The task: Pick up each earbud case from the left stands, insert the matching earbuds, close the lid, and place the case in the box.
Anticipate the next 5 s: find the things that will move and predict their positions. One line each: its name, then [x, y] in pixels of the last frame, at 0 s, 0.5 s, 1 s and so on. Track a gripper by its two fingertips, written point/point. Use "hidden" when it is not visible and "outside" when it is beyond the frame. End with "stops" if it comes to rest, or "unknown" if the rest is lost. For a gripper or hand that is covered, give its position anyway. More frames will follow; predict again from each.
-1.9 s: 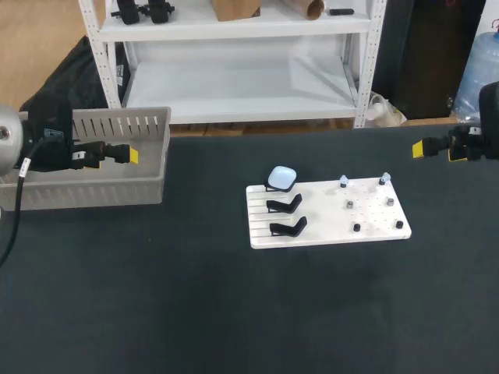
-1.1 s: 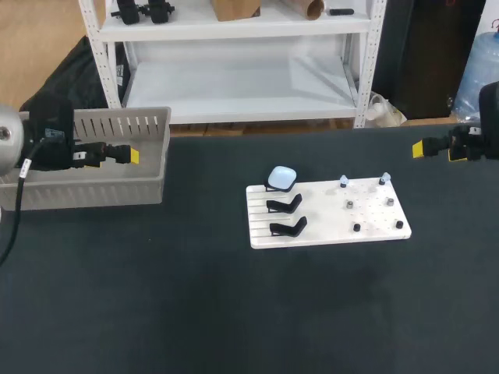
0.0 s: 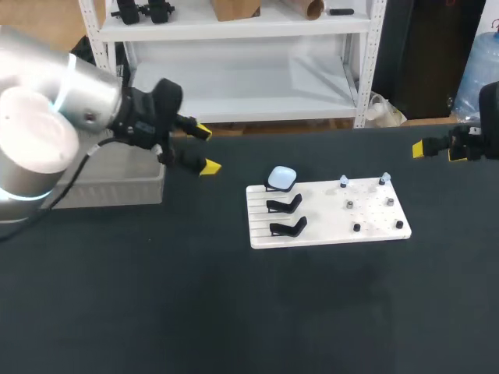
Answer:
light blue earbud case: [282, 178] [282, 178] [282, 178] [282, 178] [282, 178] [282, 178] [282, 173] [280, 161] [279, 150] [275, 156] [276, 178]
robot's left gripper: [206, 136]/[214, 165] [235, 152]/[236, 182] [252, 160]/[252, 183] [263, 168]/[263, 186] [273, 168]/[273, 186] [278, 172]/[279, 187] [281, 175]/[281, 184] [278, 165]/[277, 171] [281, 148]/[280, 157] [277, 154]/[276, 163] [275, 176]/[276, 185]

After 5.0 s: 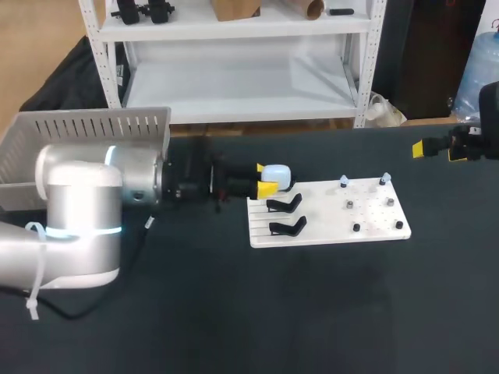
robot's right gripper: [417, 153]/[450, 156] [386, 166]/[418, 161] [357, 186]/[389, 177] [328, 195]/[363, 186] [292, 197]/[327, 188] [285, 191]/[320, 184] [283, 188]/[318, 182] [285, 186]/[321, 181] [287, 177]/[323, 172] [313, 140]/[349, 137] [367, 165]/[401, 149]

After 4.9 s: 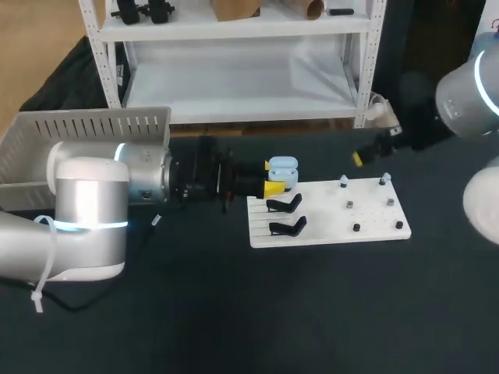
light blue earbud: [385, 178] [385, 178] hidden hidden hidden hidden hidden hidden hidden hidden [344, 161]
robot's right gripper: [359, 159]/[393, 146] [375, 174]/[406, 157] [376, 181]/[401, 167] [383, 179]/[398, 171] [382, 184]/[398, 175] [381, 184]/[396, 176] [383, 184]/[396, 178] [385, 184]/[394, 179] [386, 178]/[392, 175] [381, 169]/[388, 165] [347, 164]/[356, 161]

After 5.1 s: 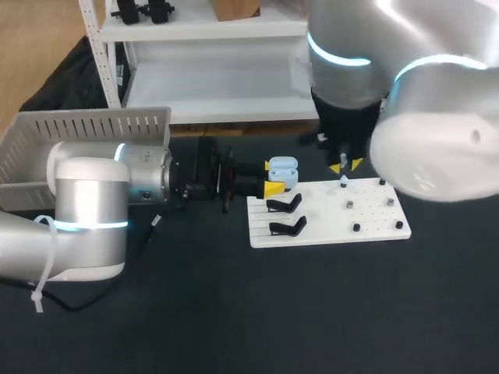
light blue earbud: [344, 161] [337, 159] [324, 160] [312, 162] [300, 164] [290, 164] [286, 165] [286, 166] [287, 167] [287, 170] [288, 172]
robot's right gripper: [342, 166]/[351, 164] [340, 174]/[350, 171] [324, 163]/[334, 165] [312, 166]/[321, 169] [299, 165]/[308, 169] [289, 166]/[297, 170] [286, 168]/[294, 171] [284, 170]/[292, 173] [287, 170]/[294, 173] [283, 172]/[296, 178] [287, 153]/[307, 161]

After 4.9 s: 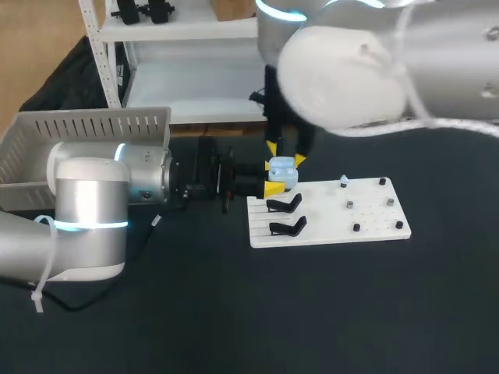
light blue earbud: [344, 180] [344, 180] [344, 180] [344, 180] [344, 180] [344, 180] [344, 180] [344, 180] [344, 180] [344, 179] [350, 167]
robot's right gripper: [281, 157]/[297, 164] [325, 153]/[347, 158] [336, 167]/[358, 172] [335, 168]/[362, 176] [340, 174]/[358, 180] [336, 178]/[352, 184] [338, 178]/[353, 184] [341, 180]/[353, 184] [341, 182]/[351, 185] [343, 181]/[350, 183] [346, 169]/[353, 172]

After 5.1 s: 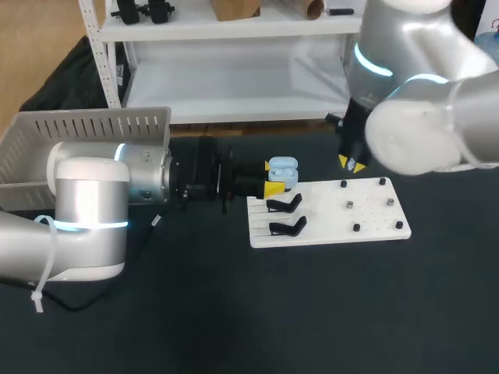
light blue earbud: [351, 164] [344, 146] [323, 143] [314, 147] [286, 156] [277, 155] [274, 157] [275, 162] [276, 165] stops
robot's right gripper: [349, 166]/[356, 169] [346, 143]/[354, 147] [319, 143]/[329, 146] [307, 150]/[317, 153] [279, 161]/[289, 162] [275, 157]/[285, 158] [271, 157]/[281, 157] [271, 165]/[281, 165] [273, 168]/[282, 169] stops

